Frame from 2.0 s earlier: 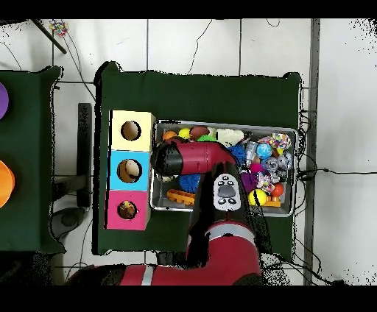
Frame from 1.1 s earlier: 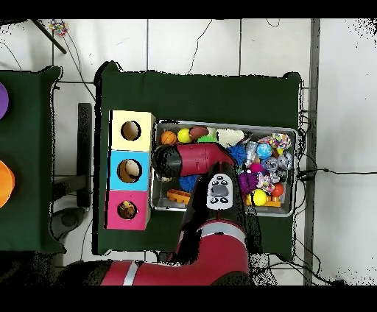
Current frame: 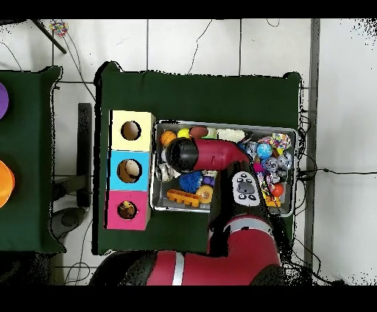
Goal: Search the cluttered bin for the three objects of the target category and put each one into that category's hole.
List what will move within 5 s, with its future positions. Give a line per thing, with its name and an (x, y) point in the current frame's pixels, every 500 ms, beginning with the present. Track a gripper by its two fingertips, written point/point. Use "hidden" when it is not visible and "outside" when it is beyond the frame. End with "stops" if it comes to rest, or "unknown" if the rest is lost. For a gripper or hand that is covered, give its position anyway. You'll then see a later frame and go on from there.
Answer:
crumpled red and silver wrapper: hidden hidden hidden hidden hidden hidden (187, 187) (175, 205) (150, 223) (131, 230) (120, 235)
robot gripper: (186, 162)/(194, 163) (186, 162)/(193, 163) (185, 162)/(192, 163) (184, 163)/(191, 164) (182, 164)/(190, 165) (182, 172)/(191, 173) (182, 186)/(190, 188) (169, 206)/(178, 208) (145, 224)/(154, 227) (127, 231)/(136, 235) (115, 236)/(124, 239)

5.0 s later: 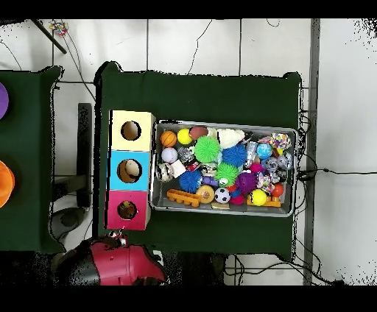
crumpled red and silver wrapper: (118, 235) (114, 241) (115, 236) (117, 234) (117, 234) (118, 233) (123, 232) (129, 231) (130, 227) (130, 217) (127, 201)
robot gripper: (114, 236)/(123, 240) (110, 242)/(118, 245) (111, 237)/(120, 240) (112, 235)/(121, 238) (112, 235)/(121, 238) (114, 234)/(123, 237) (118, 234)/(127, 236) (124, 233)/(133, 235) (125, 228)/(134, 231) (125, 218)/(134, 221) (122, 203)/(131, 205)

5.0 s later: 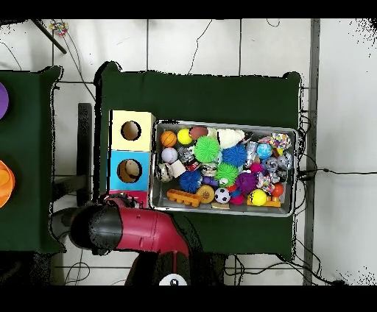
crumpled red and silver wrapper: (127, 201) (123, 190) (121, 188) (128, 190) (135, 192) hidden hidden hidden hidden hidden (128, 215)
robot gripper: (122, 203)/(131, 205) (118, 191)/(127, 194) (117, 189)/(125, 192) (124, 191)/(132, 195) (131, 194)/(139, 198) (133, 203)/(141, 207) (133, 209)/(141, 211) (129, 214)/(138, 216) (126, 216)/(134, 217) stops

